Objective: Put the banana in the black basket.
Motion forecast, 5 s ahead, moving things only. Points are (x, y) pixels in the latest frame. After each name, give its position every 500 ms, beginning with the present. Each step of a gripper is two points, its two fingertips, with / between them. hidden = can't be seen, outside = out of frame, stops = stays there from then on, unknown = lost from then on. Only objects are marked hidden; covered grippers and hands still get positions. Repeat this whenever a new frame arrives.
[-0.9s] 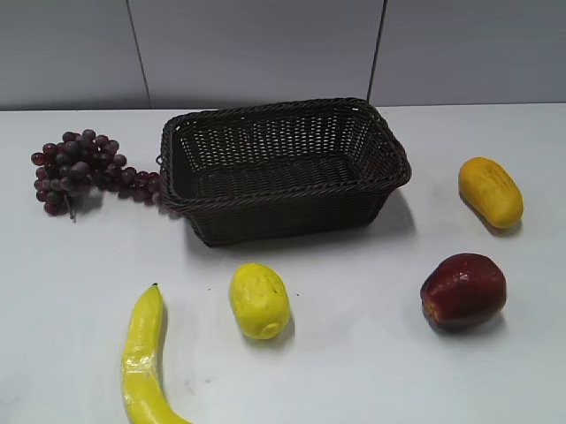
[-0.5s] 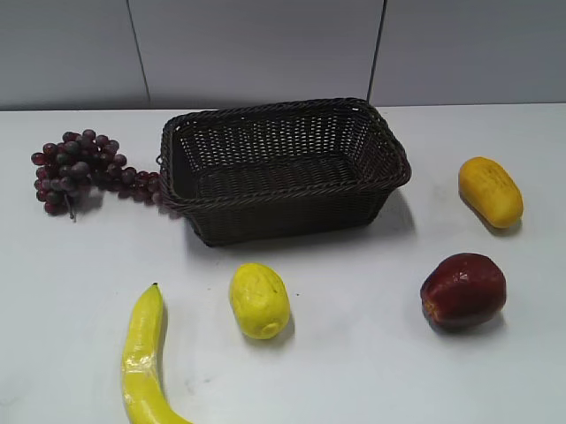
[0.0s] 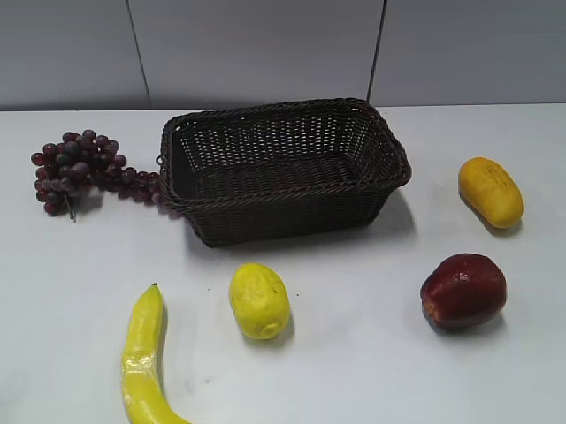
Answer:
yellow banana: (146, 364) (146, 364) (146, 364) (146, 364) (148, 364) (147, 367) (132, 244) (238, 50) (269, 103) (297, 165) (297, 170)
robot's left gripper: outside outside outside (45, 319)/(93, 333) (130, 373)/(178, 389) (141, 387)/(167, 394) (132, 248)/(154, 264) (253, 34)/(267, 56) (290, 81)/(299, 102) (268, 89)/(288, 130) (137, 84)/(170, 117)

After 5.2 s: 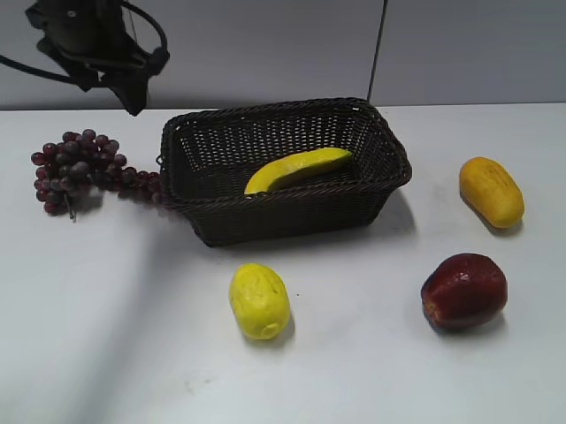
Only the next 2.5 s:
robot's left gripper: (110, 93)/(149, 114) outside/(46, 77) outside outside outside outside

